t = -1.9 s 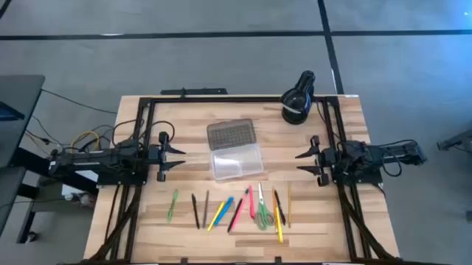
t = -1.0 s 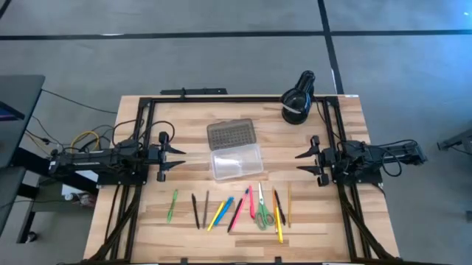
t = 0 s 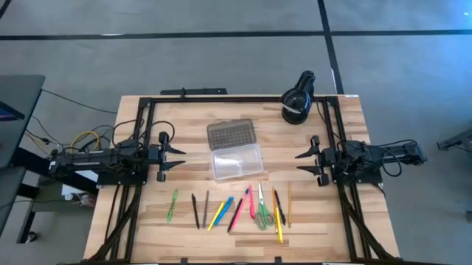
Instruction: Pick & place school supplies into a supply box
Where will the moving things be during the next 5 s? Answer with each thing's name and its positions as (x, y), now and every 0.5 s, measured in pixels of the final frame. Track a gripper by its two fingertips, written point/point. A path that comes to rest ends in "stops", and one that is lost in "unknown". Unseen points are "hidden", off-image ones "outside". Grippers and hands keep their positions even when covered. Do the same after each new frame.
robot's left gripper: (186, 154)/(186, 161) (186, 154)/(186, 161) (186, 152)/(185, 158) (174, 143)/(173, 150) (195, 144)/(194, 153) (212, 158)/(212, 165) (202, 180)/(202, 187) (185, 193)/(188, 199) (172, 199)/(176, 203) stops
robot's right gripper: (297, 167)/(295, 158) (297, 166)/(295, 158) (297, 156)/(297, 148) (308, 146)/(307, 137) (312, 144)/(312, 134) (285, 154)/(284, 144) (270, 174)/(268, 164) (264, 177)/(261, 168) stops

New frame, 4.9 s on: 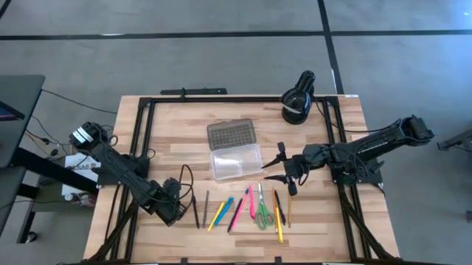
robot's left gripper: (171, 200)/(175, 204) (170, 203)/(174, 208) (172, 205)/(175, 208) (175, 205)/(175, 206) (178, 200)/(178, 201) (178, 187)/(179, 188) (215, 161)/(215, 162) (228, 152)/(228, 153) (230, 155)/(230, 157) (232, 158)/(232, 163) (220, 167)/(221, 173)
robot's right gripper: (264, 178)/(261, 169) (264, 178)/(261, 169) (264, 178)/(261, 169) (264, 178)/(261, 169) (264, 178)/(261, 169) (264, 178)/(261, 169) (264, 180)/(262, 171) (265, 182)/(262, 173) (265, 182)/(263, 173) (270, 175)/(270, 167) (280, 182)/(283, 176)

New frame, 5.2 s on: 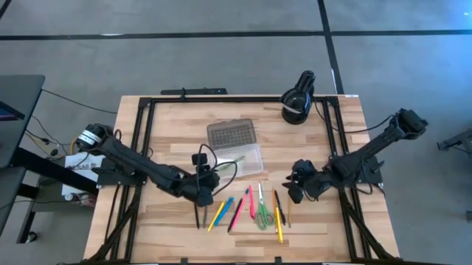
robot's right gripper: (283, 185)/(286, 179) (290, 196)/(293, 193) (288, 201)/(293, 196) (288, 202)/(294, 196) (292, 203)/(297, 198) (293, 202)/(297, 199) (290, 198)/(293, 194) (290, 198)/(292, 194) (293, 201)/(296, 197) (299, 206)/(302, 202) (298, 203)/(300, 200)

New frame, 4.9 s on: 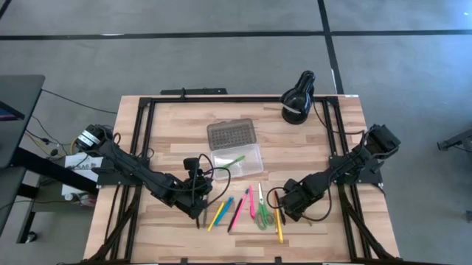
yellow wooden pencil: (296, 208) (297, 205) (299, 203) (300, 201) hidden hidden hidden (267, 170) (256, 169) (242, 168) (238, 171)
robot's left gripper: (211, 173)/(213, 178) (211, 173)/(213, 178) (211, 173)/(213, 178) (211, 173)/(213, 178) (211, 173)/(213, 179) (211, 173)/(213, 178) (211, 173)/(213, 178) (211, 172)/(213, 177) (199, 174)/(201, 180) (197, 180)/(200, 186) (197, 180)/(199, 186)
robot's right gripper: (299, 204)/(301, 201) (296, 197)/(296, 196) (297, 199)/(298, 196) (300, 201)/(301, 198) (299, 198)/(299, 198) (298, 190)/(298, 190) (298, 186)/(298, 186) (275, 173)/(275, 173) (248, 158)/(248, 158) (241, 159)/(241, 159) (241, 160)/(241, 157)

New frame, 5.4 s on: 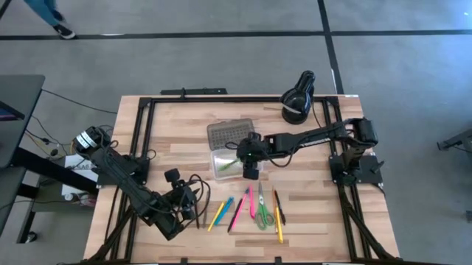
robot's left gripper: (197, 183)/(199, 188) (193, 197)/(195, 203) (196, 198)/(199, 203) (194, 200)/(197, 204) (199, 211)/(200, 215) (194, 205)/(197, 209) (193, 203)/(197, 208) (184, 200)/(187, 206) (186, 200)/(186, 204) stops
robot's right gripper: (241, 162)/(242, 156) (257, 165)/(258, 158) (269, 164)/(270, 158) (274, 164)/(275, 157) stops

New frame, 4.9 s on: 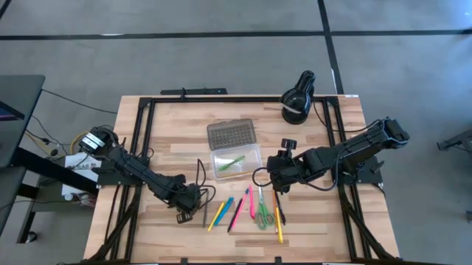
black pen: hidden (195, 197) (214, 172) (228, 155) stops
robot's left gripper: (185, 200)/(185, 200) (189, 192)/(189, 193) (214, 168)/(214, 168) (235, 152)/(235, 152) (233, 153)/(233, 155) (229, 154)/(230, 159) (211, 167)/(211, 173) (205, 176)/(206, 183) stops
robot's right gripper: (272, 164)/(274, 158) (272, 165)/(274, 158) (273, 167)/(274, 161) (278, 176)/(279, 169) (281, 180)/(282, 174) (277, 190)/(279, 184) (279, 204)/(282, 199) (277, 206)/(282, 199) (280, 203)/(285, 198) (278, 205)/(283, 199) (281, 208)/(286, 203)

